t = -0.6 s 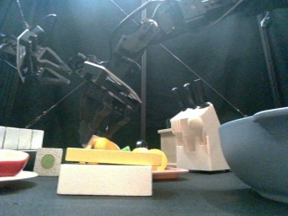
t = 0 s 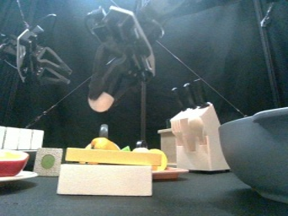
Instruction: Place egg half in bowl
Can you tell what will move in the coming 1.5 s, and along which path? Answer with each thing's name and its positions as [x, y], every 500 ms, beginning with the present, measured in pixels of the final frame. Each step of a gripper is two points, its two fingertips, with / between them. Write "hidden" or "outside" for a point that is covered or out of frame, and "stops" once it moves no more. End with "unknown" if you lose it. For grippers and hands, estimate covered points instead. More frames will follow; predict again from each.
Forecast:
white toy egg half: [101, 101] [157, 78] [230, 76] hidden
right gripper: [92, 98]/[108, 106] [155, 74]/[164, 83] [241, 69]/[222, 90] [272, 71]/[241, 104]

